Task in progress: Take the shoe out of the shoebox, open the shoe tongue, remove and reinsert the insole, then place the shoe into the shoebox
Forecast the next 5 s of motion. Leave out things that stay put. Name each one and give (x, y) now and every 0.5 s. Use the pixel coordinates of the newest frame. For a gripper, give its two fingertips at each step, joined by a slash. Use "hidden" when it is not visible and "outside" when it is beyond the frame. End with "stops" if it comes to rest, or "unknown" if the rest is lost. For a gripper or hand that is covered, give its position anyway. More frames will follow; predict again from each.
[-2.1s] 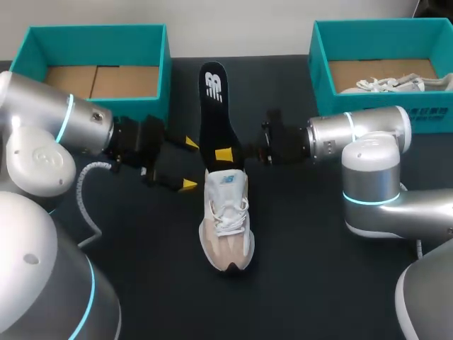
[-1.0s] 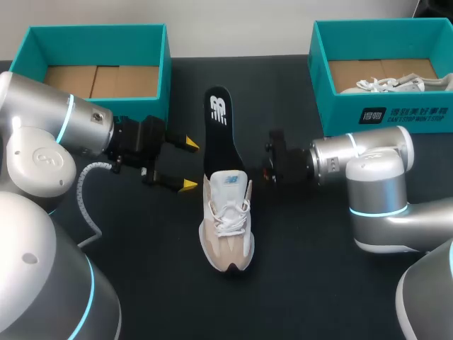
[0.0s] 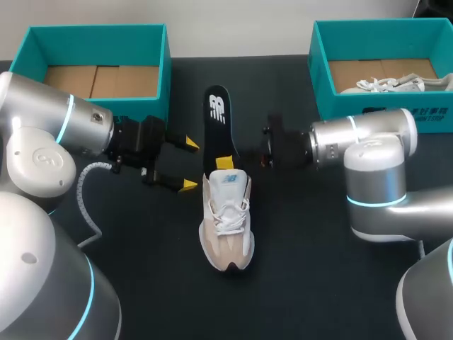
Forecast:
black insole with white logo: (222, 160) (223, 170) (223, 177) (224, 179) (224, 186) (225, 192) (225, 195) (225, 199) (226, 203) stops
robot's right gripper: (216, 168)/(217, 163) (220, 165)/(220, 165) (219, 185)/(220, 185) (219, 173)/(220, 170) (221, 171)/(221, 170) (220, 186)/(220, 186) (220, 170)/(221, 168) (220, 182)/(220, 182) (220, 184)/(220, 183) (220, 173)/(221, 173) (220, 185)/(220, 185)

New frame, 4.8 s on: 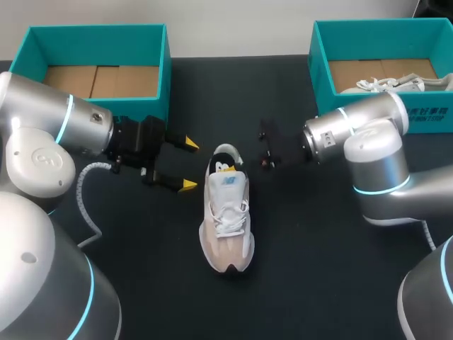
robot's left gripper: (195, 155)/(195, 187) (195, 155)/(195, 187) (195, 155)/(195, 187) (195, 155)/(195, 187) (195, 155)/(195, 187) (183, 144)/(178, 178) (151, 115)/(144, 149) (141, 108)/(129, 139) stops
robot's right gripper: (220, 180)/(220, 180) (219, 185)/(220, 184) (214, 175)/(216, 173) (206, 154)/(207, 151) (210, 126)/(213, 123) (220, 132)/(220, 132) (223, 138)/(223, 138) (218, 147)/(218, 147) (223, 150)/(223, 150) (221, 150)/(221, 150) (226, 166)/(226, 166)

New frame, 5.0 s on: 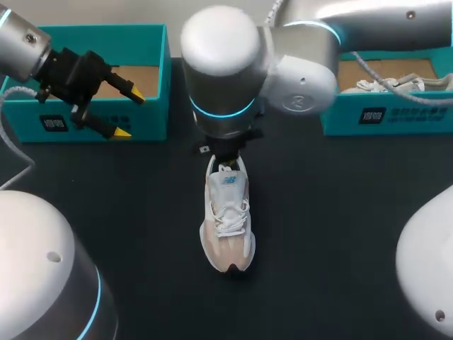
robot's right gripper: (226, 166)/(226, 166) (223, 182)/(223, 182) (225, 185)/(225, 185) (230, 174)/(230, 174) (228, 184)/(228, 184) (226, 192)/(226, 192) (213, 196)/(236, 195) (206, 196)/(244, 194) (211, 181)/(251, 179) (212, 192)/(238, 191) (222, 196)/(238, 195)

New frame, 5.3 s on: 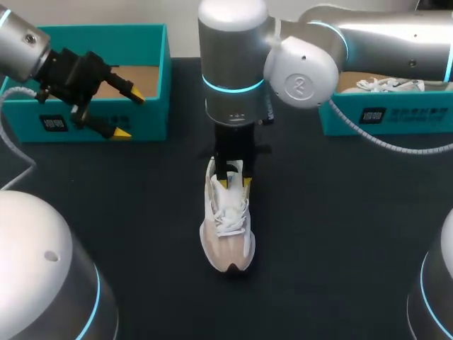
white and beige sneaker: (227, 209) (227, 209) (227, 209) (227, 209) (227, 209) (227, 209) (224, 207) (236, 178) (248, 152) (266, 137) (288, 124)
black insole with white logo: (227, 211) (227, 211) (227, 211) (227, 211) (227, 211) (227, 211) (224, 209) (235, 180) (248, 155) hidden hidden
robot's right gripper: (227, 190)/(241, 189) (224, 188)/(238, 186) (217, 165)/(244, 148) (214, 174)/(231, 143) (221, 172)/(227, 141) (229, 170)/(231, 154) (230, 163)/(231, 157) (235, 128)/(235, 122) (245, 92)/(245, 86) (246, 92)/(246, 85) (263, 83)/(263, 77)

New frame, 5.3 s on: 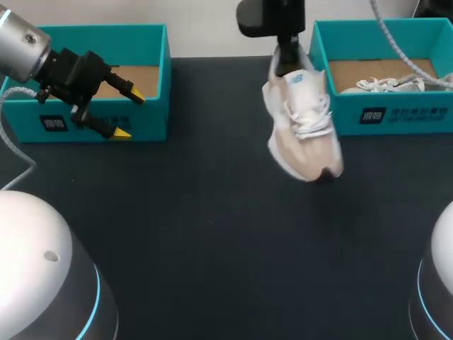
white and beige sneaker: (302, 116) (347, 87) (379, 64) (388, 58) (402, 50) (420, 40) (423, 29) (406, 24) (393, 20) (392, 22) (391, 28)
robot's right gripper: (291, 71)/(291, 65) (332, 51)/(332, 46) (364, 34)/(363, 30) (381, 26)/(381, 22) (389, 23)/(389, 19) (421, 14)/(421, 9) (440, 9)/(443, 5) (444, 11)/(449, 8) (446, 12)/(452, 10) (445, 15)/(452, 14) (445, 32)/(451, 31)

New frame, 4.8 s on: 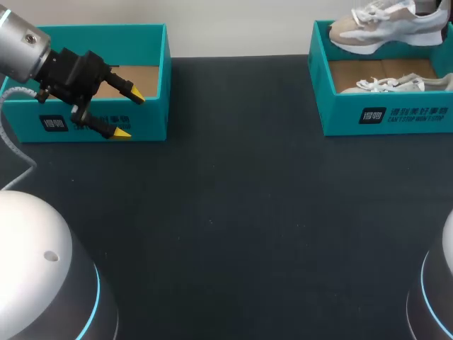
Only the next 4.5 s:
white and beige sneaker: (391, 23) (390, 36) (388, 48) (387, 54) (387, 58) (386, 62) stops
robot's right gripper: (445, 25)/(451, 24) (443, 39)/(449, 38) (439, 48)/(445, 47) (434, 55)/(440, 54) (431, 63)/(437, 62) (431, 69)/(436, 68) (424, 60)/(442, 59) (414, 51)/(440, 51) (401, 48)/(437, 51) (401, 53)/(438, 56)

